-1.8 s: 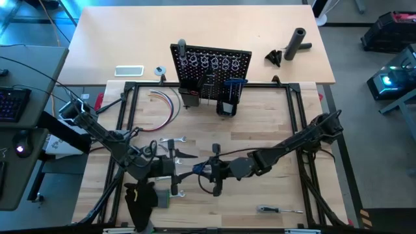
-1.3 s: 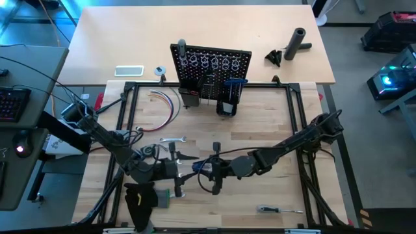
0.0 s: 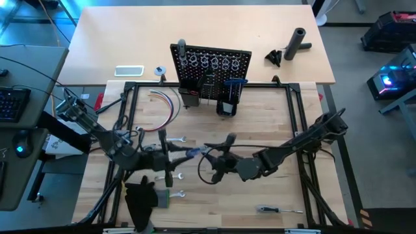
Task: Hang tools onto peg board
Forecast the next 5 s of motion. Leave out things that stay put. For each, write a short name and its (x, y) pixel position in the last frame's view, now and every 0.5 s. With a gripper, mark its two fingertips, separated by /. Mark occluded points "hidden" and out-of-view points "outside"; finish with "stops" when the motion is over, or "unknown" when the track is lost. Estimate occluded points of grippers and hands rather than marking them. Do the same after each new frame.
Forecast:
blue-handled tool: (196, 151) (189, 119) (184, 84) (191, 58) (192, 57) (191, 58) (190, 58) (189, 55) stops
robot's left gripper: (193, 149)/(194, 154) (181, 122)/(182, 128) (177, 83)/(180, 89) (191, 48)/(194, 54) (192, 49)/(195, 54) (191, 52)/(194, 57) (190, 52)/(193, 57) (189, 47)/(192, 52) stops
robot's right gripper: (202, 152)/(205, 145) (212, 143)/(214, 136) (217, 138)/(219, 131) (216, 135)/(218, 128) (217, 136)/(219, 129) (216, 135)/(218, 128) (217, 135)/(218, 128) (216, 135)/(218, 128) (216, 135)/(218, 128) (216, 133)/(217, 126) (216, 131)/(217, 124)

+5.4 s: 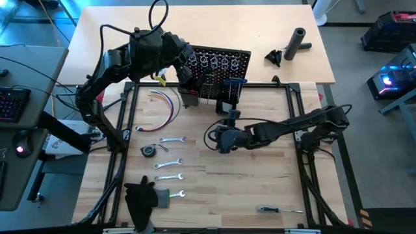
robot's left gripper: (189, 45)/(192, 49) (188, 46)/(191, 51) (188, 46)/(191, 51) (189, 49)/(192, 53) (190, 50)/(192, 54) (190, 50)/(193, 55) (191, 51)/(194, 56) (192, 53)/(196, 61) (188, 49)/(192, 57) stops
robot's right gripper: (216, 129)/(217, 122) (210, 113)/(213, 105) (208, 81)/(210, 72) (196, 64)/(198, 56) (191, 59)/(193, 51) (191, 59)/(193, 52) (191, 57)/(192, 55) (191, 60)/(191, 57) (193, 58)/(193, 55) stops

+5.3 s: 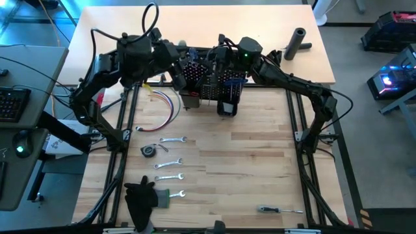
robot's left gripper: (187, 48)/(191, 57) (189, 53)/(193, 61) (186, 59)/(189, 69) (186, 65)/(188, 75) (185, 68)/(187, 77) (182, 71)/(184, 80) (181, 74)/(183, 82) (180, 75)/(182, 84) (179, 76)/(181, 85) (175, 89)/(176, 97) (183, 141)/(182, 148)
robot's right gripper: (195, 58)/(196, 54) (195, 61)/(196, 54) (197, 63)/(198, 56) (198, 60)/(200, 52) (198, 69)/(198, 61) (197, 70)/(198, 62) (197, 69)/(198, 61) (199, 70)/(200, 63) (207, 62)/(209, 54) (217, 62)/(219, 53) (241, 119)/(238, 110)

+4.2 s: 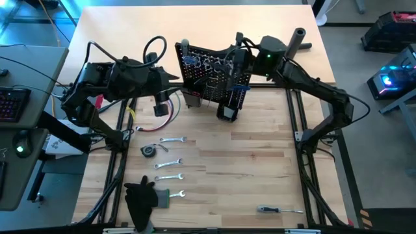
robot's left gripper: (178, 78)/(180, 87) (175, 107)/(176, 115) (184, 154)/(184, 161) (192, 167)/(191, 174) (202, 168)/(201, 174) stops
robot's right gripper: (209, 62)/(210, 54) (230, 74)/(231, 64) (239, 143)/(235, 136) (246, 178)/(243, 172) (261, 205)/(260, 198) (267, 218)/(266, 211) (266, 212)/(266, 206) (262, 209)/(263, 203) (253, 199)/(253, 193) (243, 190)/(244, 185) (239, 190)/(239, 183)

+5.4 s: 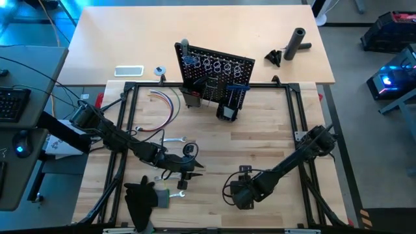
grey-handled screwdriver: hidden (228, 152) (237, 87) (245, 59) (244, 56) (243, 53) (239, 54) (233, 59) (235, 66) (238, 68) (239, 69)
robot's right gripper: (238, 189)/(238, 183) (221, 149)/(222, 144) (234, 81)/(238, 73) (244, 52)/(248, 45) (238, 48)/(242, 42) (238, 47)/(242, 41) (237, 49)/(241, 43) (229, 55)/(233, 49) (229, 60)/(235, 51) (234, 60)/(239, 51) (241, 66)/(246, 56)

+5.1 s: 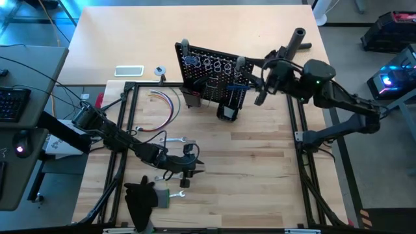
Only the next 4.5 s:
silver wrench: (173, 140) (173, 140) (173, 140) (173, 140) (173, 140) (173, 140) (173, 140) (176, 140) hidden (189, 150)
robot's left gripper: (204, 164)/(203, 171) (202, 163)/(202, 170) (199, 160)/(199, 167) (184, 149)/(185, 156) (169, 139)/(171, 145) (165, 137)/(166, 142) (166, 137)/(166, 142) (167, 141)/(167, 142) (181, 145)/(181, 145) (183, 146)/(183, 146)
robot's right gripper: (241, 70)/(246, 60) (237, 101)/(240, 90) (246, 130)/(246, 120) (249, 149)/(248, 140) (239, 164)/(238, 156) (239, 166)/(239, 158) (239, 164)/(238, 157) (238, 166)/(238, 158) (237, 166)/(236, 158) (227, 170)/(227, 161)

